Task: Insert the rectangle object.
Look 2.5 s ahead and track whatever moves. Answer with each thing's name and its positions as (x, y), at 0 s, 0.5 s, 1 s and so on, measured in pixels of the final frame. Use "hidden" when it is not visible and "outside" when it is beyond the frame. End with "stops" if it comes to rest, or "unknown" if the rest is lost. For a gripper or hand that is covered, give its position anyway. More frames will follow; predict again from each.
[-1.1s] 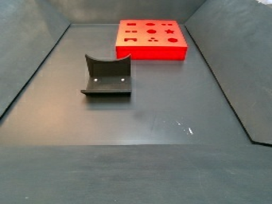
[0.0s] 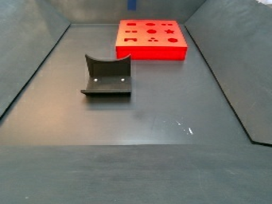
blue rectangular peg: (132, 5) (132, 7) (132, 8) (135, 11) stops

